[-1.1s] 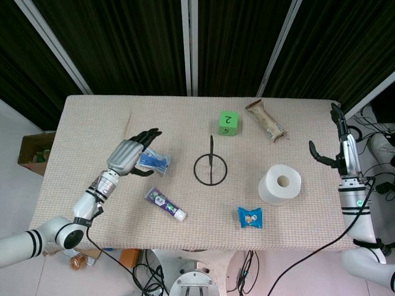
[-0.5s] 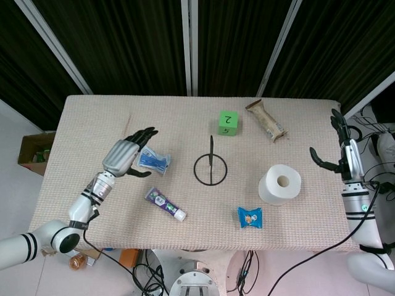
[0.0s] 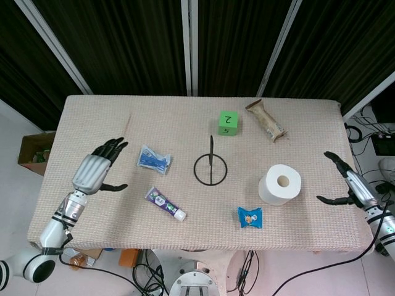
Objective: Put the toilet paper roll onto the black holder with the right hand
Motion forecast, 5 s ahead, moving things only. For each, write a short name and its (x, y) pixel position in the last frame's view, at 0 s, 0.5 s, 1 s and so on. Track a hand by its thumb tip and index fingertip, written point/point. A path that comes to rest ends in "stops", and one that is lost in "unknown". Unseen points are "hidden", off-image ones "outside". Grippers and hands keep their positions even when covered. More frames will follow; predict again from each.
white toilet paper roll: (280, 185) (280, 185) (279, 185) (279, 183) (287, 178) (281, 153) (246, 126) (217, 132) (217, 133) (219, 138) (222, 144)
left robot hand: (128, 185)/(128, 143) (109, 196)/(105, 154) (108, 197)/(105, 156) (103, 198)/(101, 158) (103, 200)/(101, 159) (104, 202)/(103, 161) (105, 202)/(104, 161) (108, 202)/(106, 161) (106, 203)/(104, 162) (104, 202)/(101, 160) (103, 202)/(99, 160)
right robot hand: (317, 197)/(324, 154) (308, 206)/(316, 165) (286, 202)/(295, 162) (279, 201)/(286, 162) (288, 194)/(294, 158) (284, 173)/(292, 130) (248, 150)/(255, 98) (217, 153)/(222, 105) (216, 150)/(223, 107) (217, 153)/(224, 113) (221, 158)/(228, 121)

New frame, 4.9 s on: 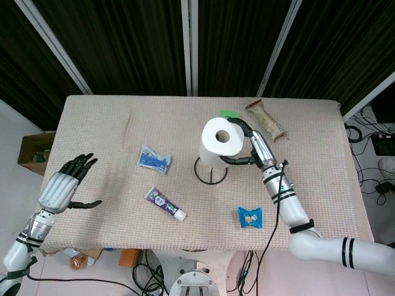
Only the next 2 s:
white toilet paper roll: (221, 142) (225, 150) (224, 158) (221, 164) (221, 165)
black wire roll holder: (212, 162) (215, 163) (219, 166) stops
left robot hand: (102, 201)/(98, 159) (107, 205)/(104, 162) (107, 205)/(104, 163) (104, 205)/(100, 162) (80, 212)/(69, 170)
right robot hand: (220, 157)/(227, 119) (224, 163)/(230, 128) (223, 170)/(233, 129) (238, 176)/(245, 133) (318, 210)/(328, 168)

